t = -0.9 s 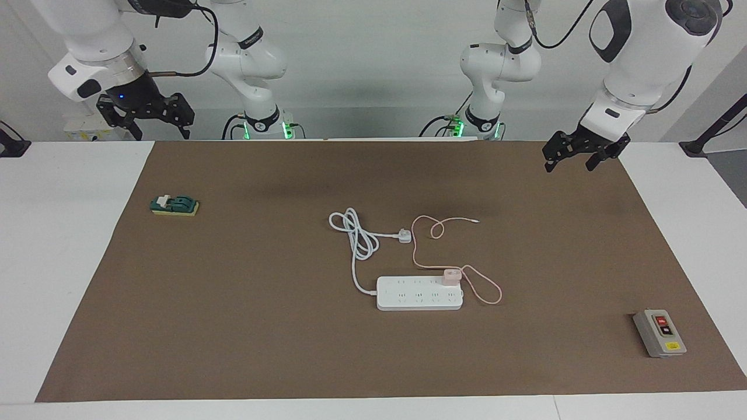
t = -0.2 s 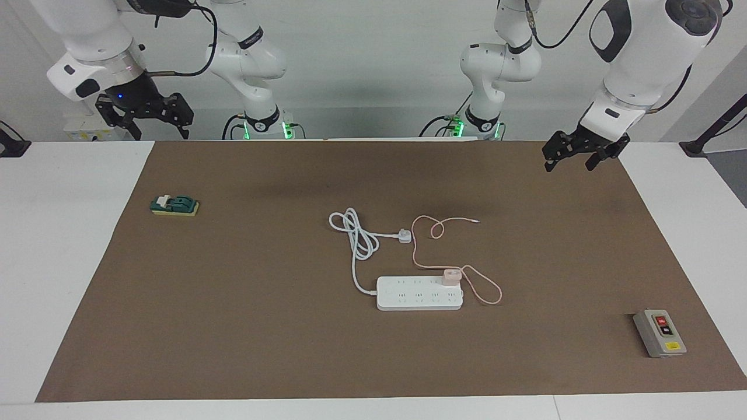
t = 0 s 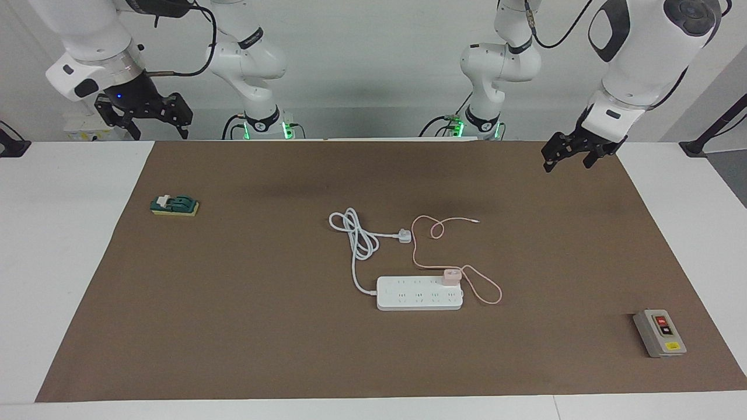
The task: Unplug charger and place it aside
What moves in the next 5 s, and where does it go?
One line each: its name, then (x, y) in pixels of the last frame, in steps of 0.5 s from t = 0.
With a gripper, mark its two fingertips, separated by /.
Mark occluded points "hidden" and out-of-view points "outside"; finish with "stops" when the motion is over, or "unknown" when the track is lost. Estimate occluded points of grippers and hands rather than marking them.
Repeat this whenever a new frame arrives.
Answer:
pink charger with cable: (452, 276) (452, 276) (452, 276) (452, 276) (452, 276) (452, 276) (452, 276) (452, 276) (459, 271) (509, 232) (574, 188)
robot's left gripper: (550, 168)/(586, 164) (545, 185)/(571, 168) (515, 249)/(513, 218) (473, 278)/(465, 247) (462, 288)/(454, 258) (457, 289)/(449, 260) (455, 285)/(450, 267) (455, 284)/(452, 274) (476, 272)/(473, 262) (524, 233)/(524, 222) (587, 190)/(592, 181)
robot's right gripper: (140, 137)/(184, 135) (140, 133)/(183, 132) (184, 139)/(223, 142) (257, 167)/(287, 178) (334, 203)/(352, 225) (380, 245)/(388, 275) (391, 275)/(397, 307) (395, 279)/(400, 310) (395, 275)/(401, 306) (392, 273)/(399, 305) (379, 276)/(386, 309)

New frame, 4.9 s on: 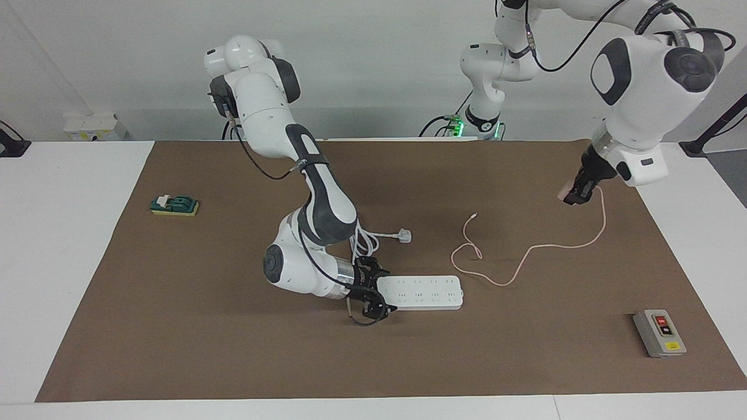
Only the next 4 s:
pink charger with cable: (568, 191) (586, 180) (601, 172) (595, 178) (578, 216) (570, 252) stops
robot's left gripper: (572, 200)/(575, 190) (601, 179)/(609, 173) (594, 171)/(606, 171) (591, 172)/(603, 173) (582, 170)/(618, 171) (581, 169)/(618, 171) (584, 165)/(623, 167) (577, 153)/(616, 156) (577, 157)/(616, 159)
robot's right gripper: (387, 276)/(394, 308) (340, 259)/(352, 291) (252, 237)/(281, 253) (184, 218)/(226, 221) (148, 175)/(195, 174) (144, 148)/(190, 147) stops

